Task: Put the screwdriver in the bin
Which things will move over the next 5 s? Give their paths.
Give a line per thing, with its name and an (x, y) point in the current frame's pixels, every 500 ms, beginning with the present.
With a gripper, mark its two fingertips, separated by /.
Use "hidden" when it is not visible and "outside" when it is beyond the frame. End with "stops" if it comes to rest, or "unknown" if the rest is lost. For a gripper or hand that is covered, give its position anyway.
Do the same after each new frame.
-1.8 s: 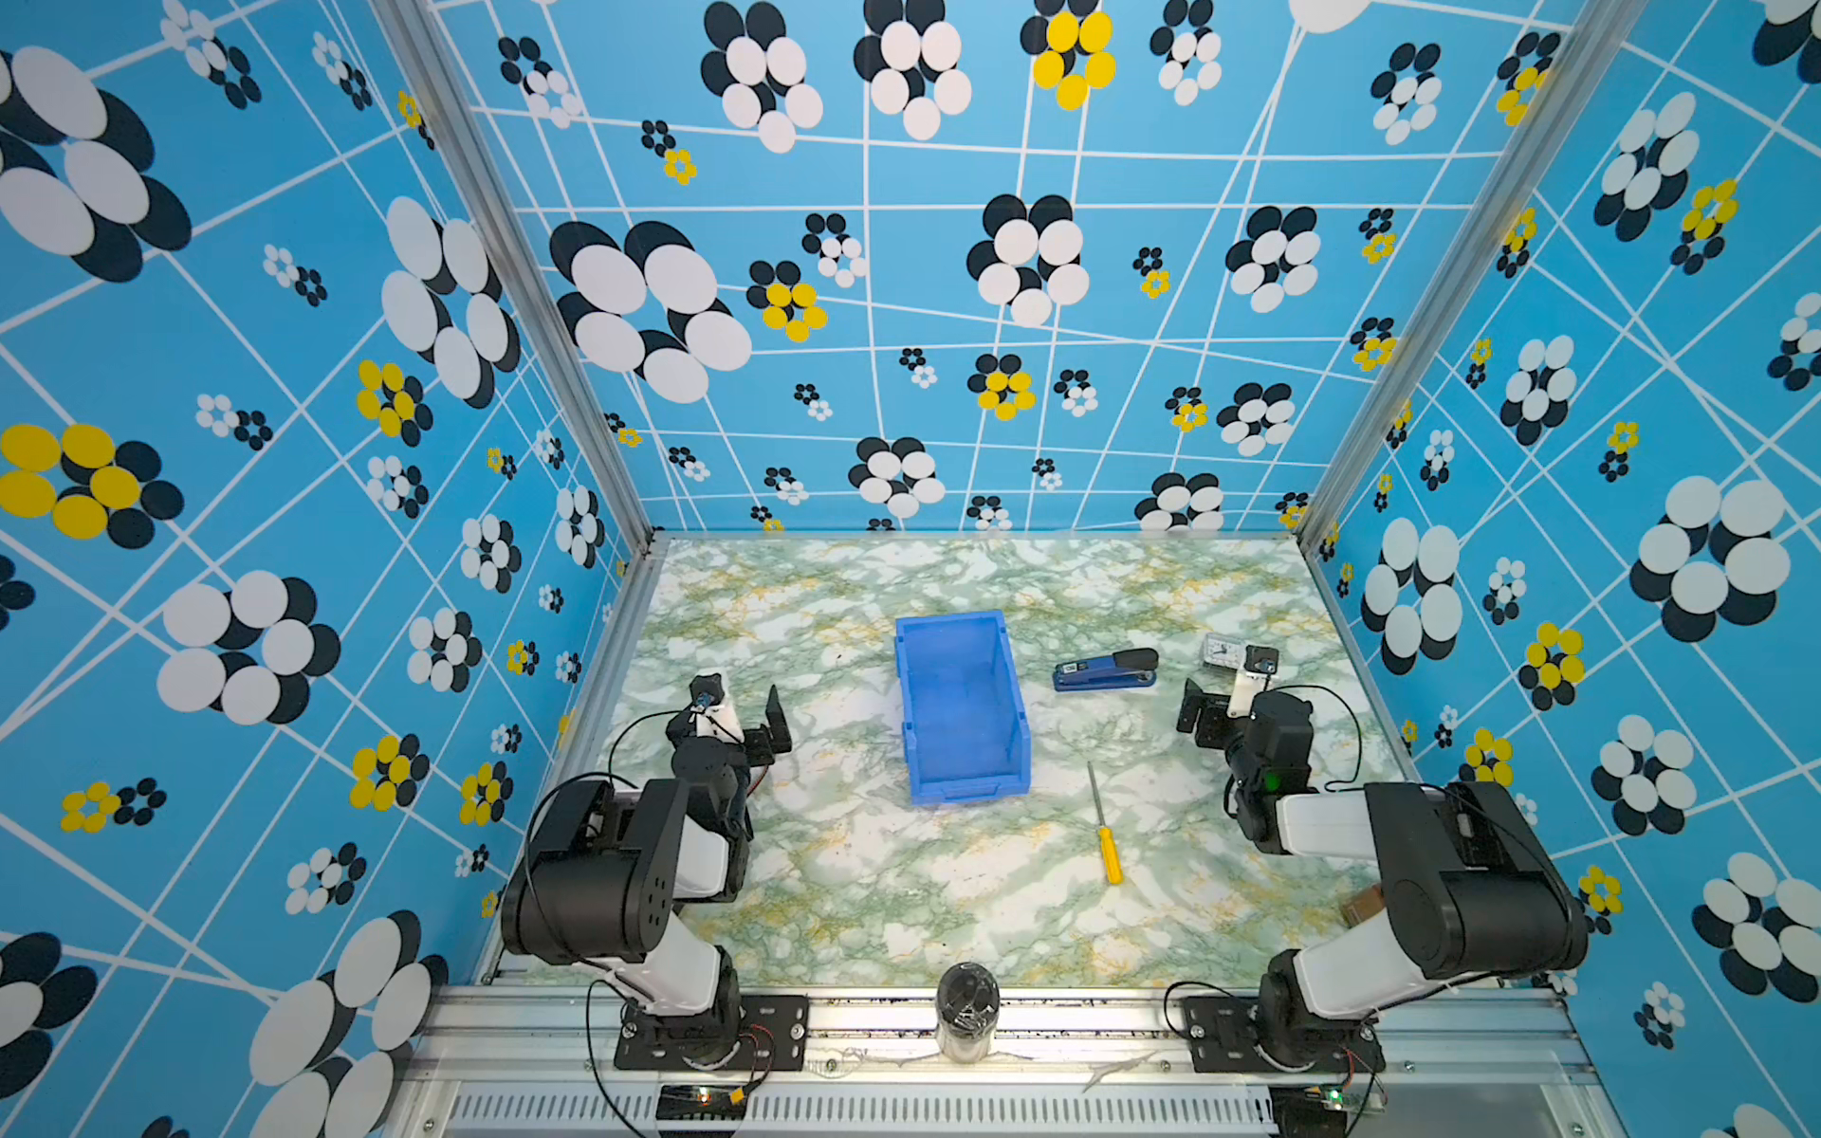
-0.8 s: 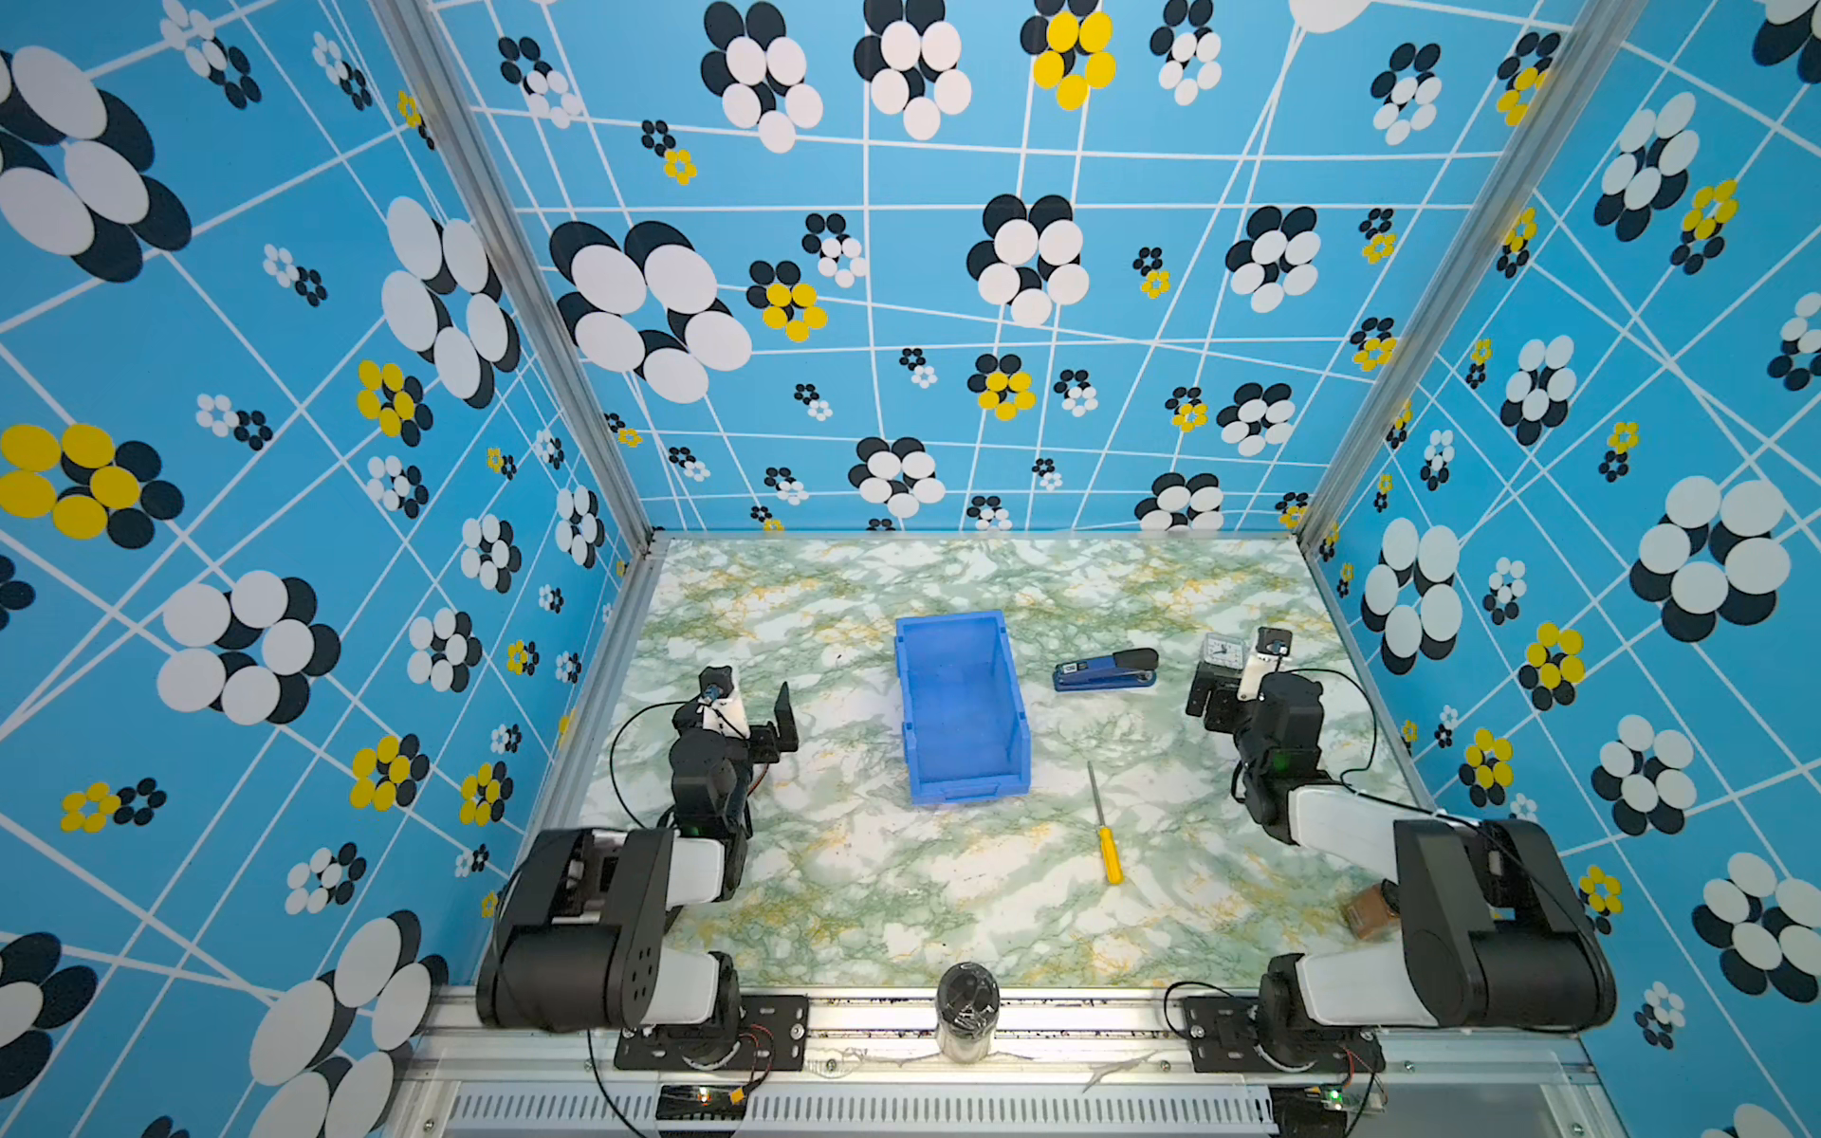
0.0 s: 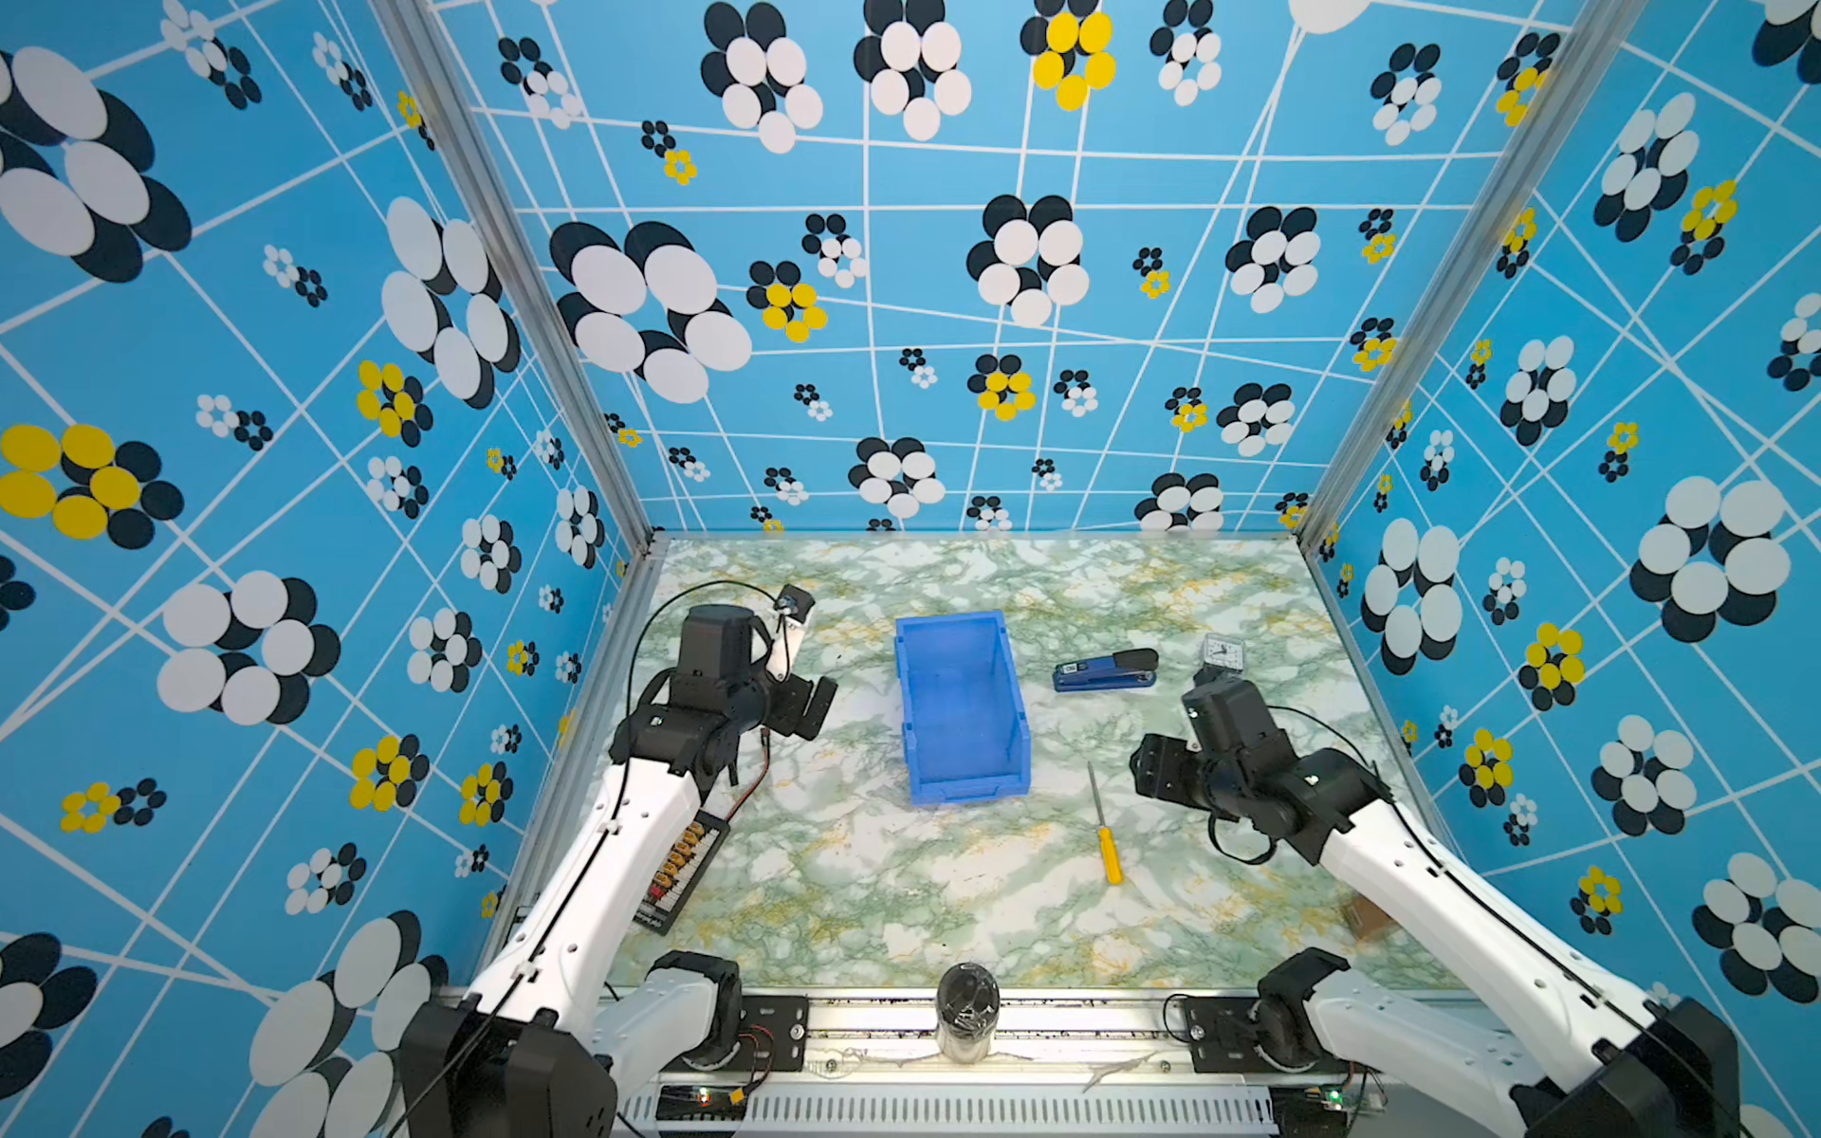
yellow-handled screwdriver: (1104, 828) (1104, 828) (1104, 828) (1104, 828) hidden hidden hidden hidden (990, 691) (952, 709) (941, 716)
left gripper: (757, 671)/(831, 680) (807, 673)/(872, 705) (840, 681)/(899, 727) (851, 683)/(908, 731) (851, 683)/(908, 731) (855, 684)/(912, 732) (850, 690)/(907, 737) (830, 703)/(888, 749) stops
right gripper: (1135, 754)/(1206, 751) (1103, 820)/(1164, 814) (1094, 843)/(1150, 837) (1091, 845)/(1138, 840) (1098, 845)/(1125, 841) (1106, 833)/(1124, 830) (1095, 785)/(1112, 782) (1042, 731)/(1059, 727) (987, 718)/(1004, 713) (950, 727)/(967, 721) (937, 731)/(956, 726)

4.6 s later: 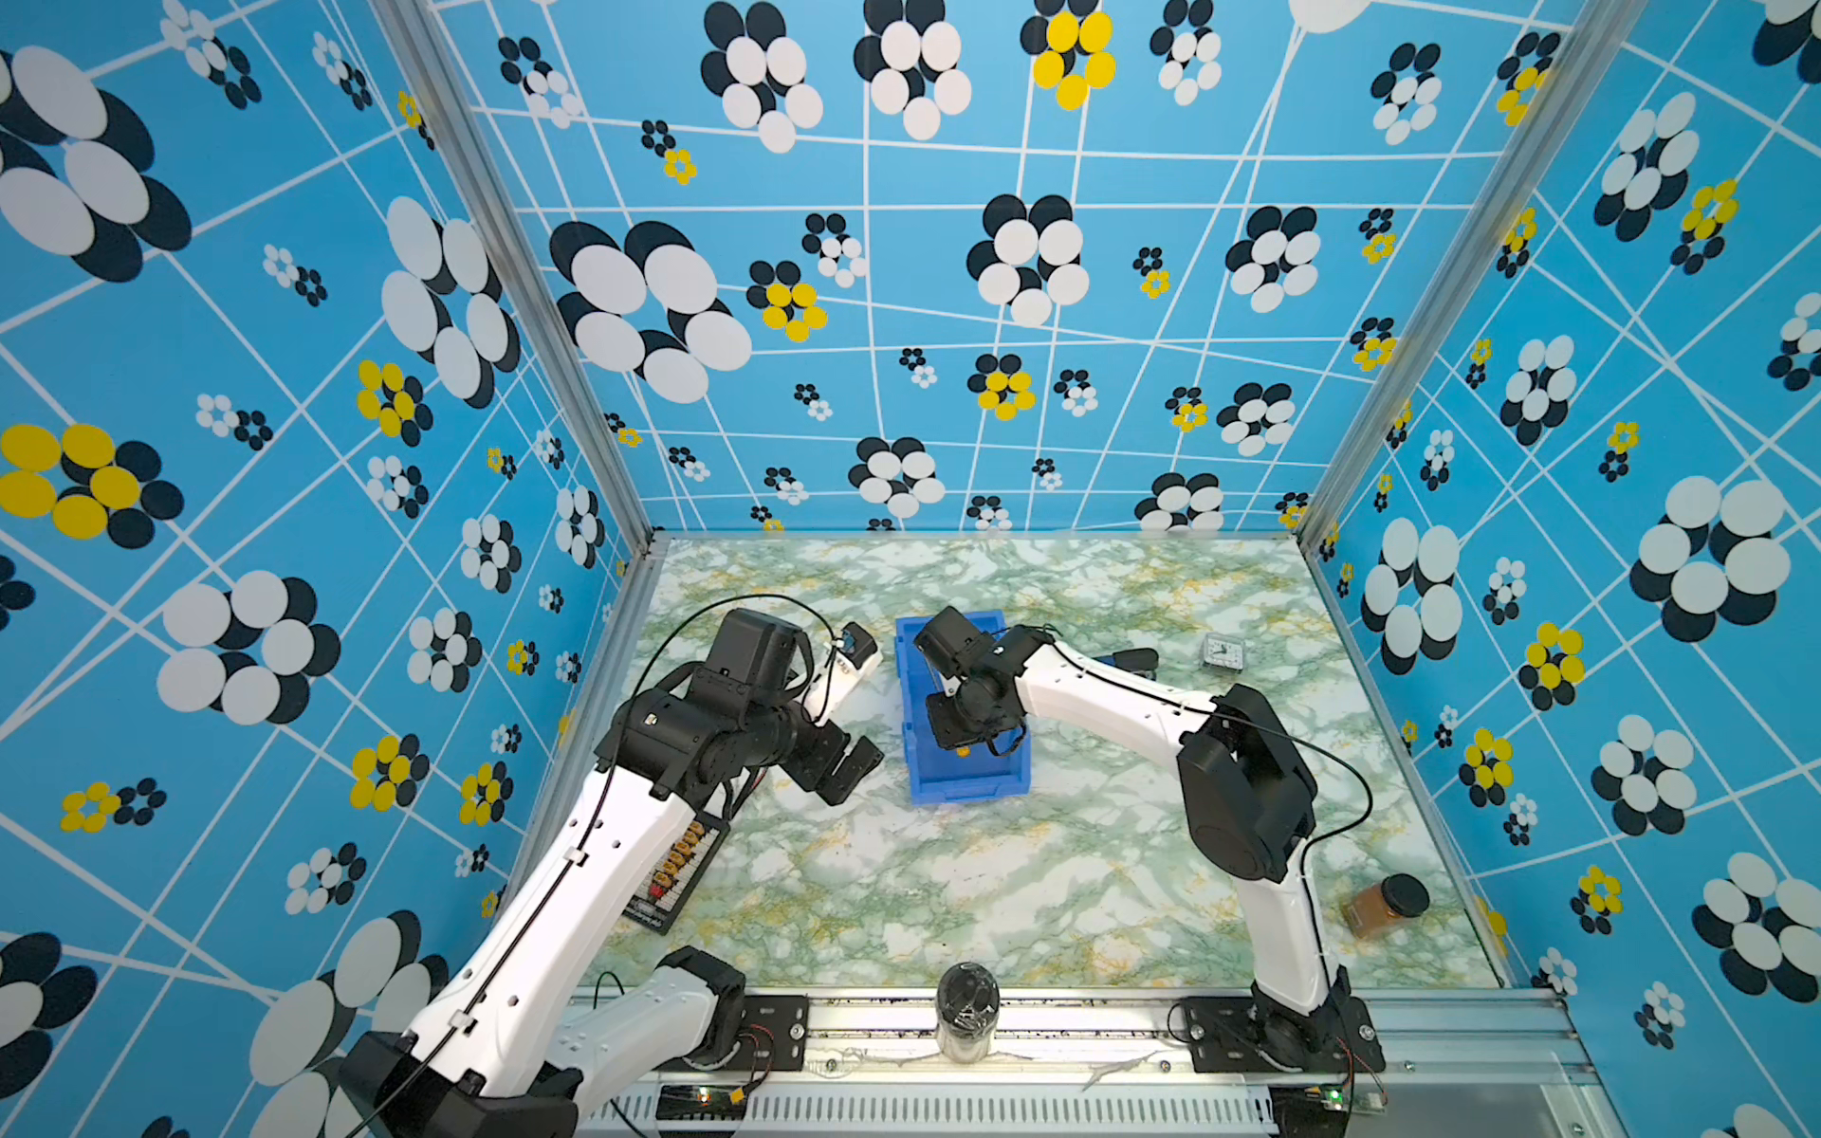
left gripper: (817, 708)/(879, 754) (818, 707)/(881, 752) (819, 706)/(882, 751) (819, 706)/(882, 751) (803, 689)/(870, 724) (782, 672)/(852, 693) (756, 669)/(829, 675) (736, 683)/(810, 684) (723, 693)/(797, 684) (714, 684)/(788, 672) (713, 682)/(787, 671)
right gripper: (945, 728)/(962, 723) (936, 732)/(955, 726) (924, 727)/(957, 720) (921, 702)/(972, 691) (943, 671)/(1003, 664) (1013, 684)/(1078, 680) (1092, 691)/(1162, 693) (1169, 687)/(1240, 698) (1200, 690)/(1271, 706) (1193, 683)/(1266, 698) (1187, 676)/(1261, 690)

